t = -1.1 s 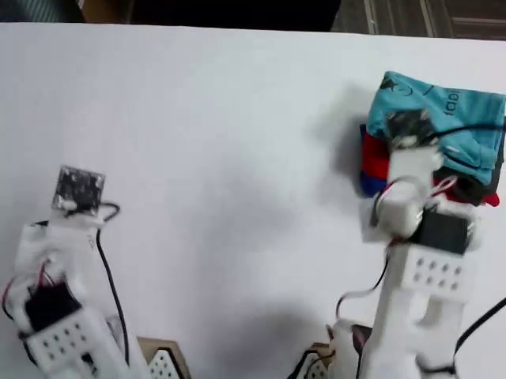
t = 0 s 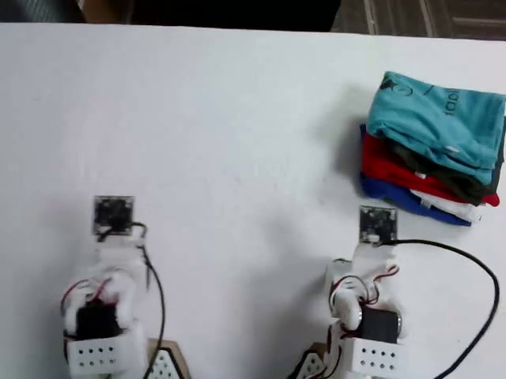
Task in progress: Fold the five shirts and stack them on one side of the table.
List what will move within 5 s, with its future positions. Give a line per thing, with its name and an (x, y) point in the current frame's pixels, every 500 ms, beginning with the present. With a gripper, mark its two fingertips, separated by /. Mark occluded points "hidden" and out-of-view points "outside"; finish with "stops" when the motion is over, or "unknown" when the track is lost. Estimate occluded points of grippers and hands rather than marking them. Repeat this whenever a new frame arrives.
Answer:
left gripper: (126, 272)/(119, 272) (132, 273)/(125, 272) (137, 274)/(130, 272) stops

